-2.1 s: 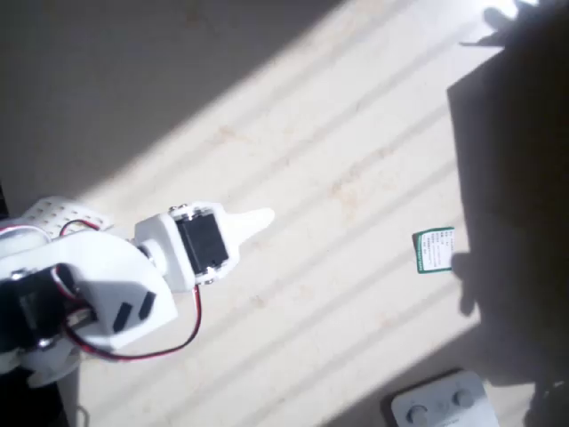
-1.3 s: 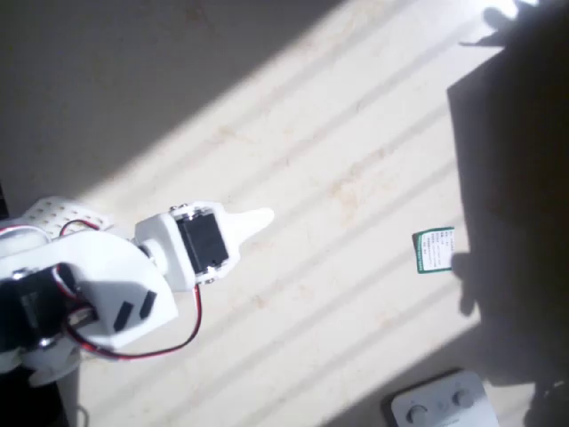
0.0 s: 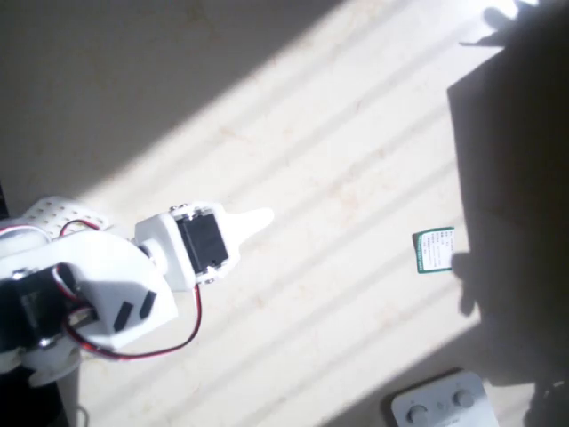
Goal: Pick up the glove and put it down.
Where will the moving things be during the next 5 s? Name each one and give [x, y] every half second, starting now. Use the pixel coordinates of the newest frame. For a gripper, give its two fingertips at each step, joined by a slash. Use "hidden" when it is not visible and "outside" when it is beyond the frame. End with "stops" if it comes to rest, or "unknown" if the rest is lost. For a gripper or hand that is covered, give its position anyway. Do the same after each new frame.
gripper: [267, 216]/[267, 216] [285, 219]/[285, 219] [401, 125]/[401, 125] outside outside outside outside outside outside outside outside

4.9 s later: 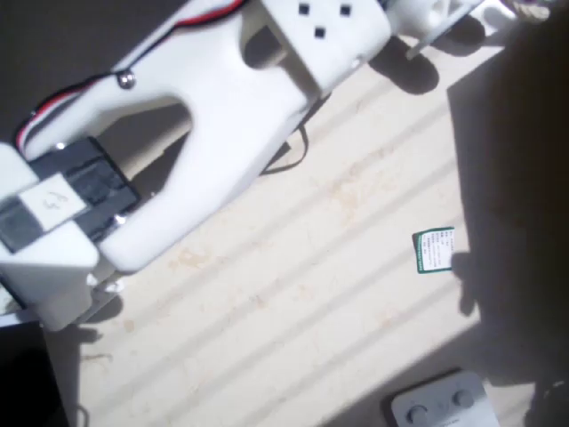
beige knit glove: [528, 2] [504, 145] [492, 191] [480, 236] [473, 263] [471, 268] [464, 278] [461, 283] stops
gripper: outside [536, 155]/[537, 155] [526, 290]/[527, 290] [489, 303]/[489, 303] [464, 293]/[464, 293] [460, 292]/[503, 288] [450, 295]/[509, 289] [467, 296]/[536, 289] [443, 168]/[501, 141] [432, 165]/[482, 143] [452, 158]/[453, 157]

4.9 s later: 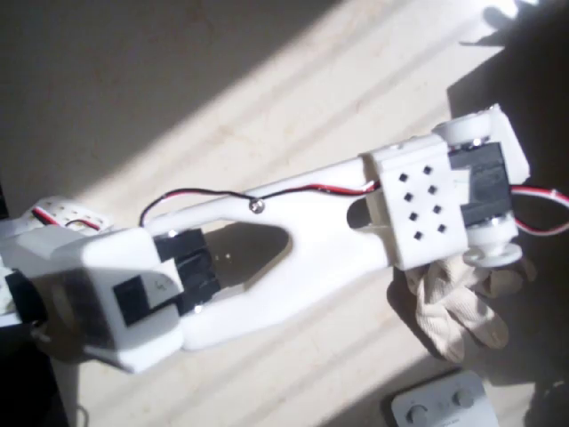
gripper: [447, 159]/[458, 154] [457, 157]/[457, 157] [461, 156]/[461, 156] [449, 171]/[450, 171] [359, 199]/[360, 199] [293, 213]/[293, 213] [290, 212]/[290, 212] [285, 212]/[285, 212] [261, 216]/[261, 216] stops

